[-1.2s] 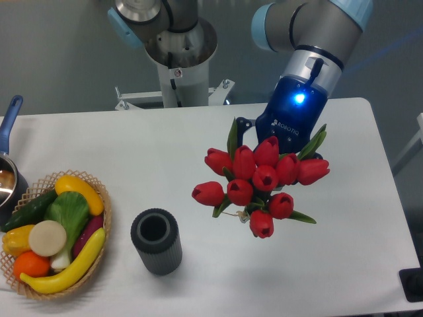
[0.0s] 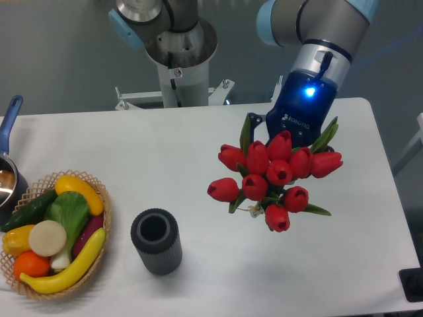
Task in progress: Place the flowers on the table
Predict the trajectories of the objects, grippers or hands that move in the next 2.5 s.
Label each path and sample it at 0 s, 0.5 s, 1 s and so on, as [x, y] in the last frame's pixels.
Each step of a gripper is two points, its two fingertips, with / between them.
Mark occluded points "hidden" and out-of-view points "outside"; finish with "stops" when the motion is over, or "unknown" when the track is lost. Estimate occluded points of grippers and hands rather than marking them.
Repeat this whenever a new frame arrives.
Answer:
bouquet of red tulips: [274, 177] [270, 189] [266, 200] [264, 202] [255, 223] [245, 235]
gripper: [279, 196]/[254, 185] [282, 197]/[257, 188] [282, 210]/[259, 203] [282, 205]/[263, 198] [286, 202]/[269, 194] [279, 207]/[265, 200]

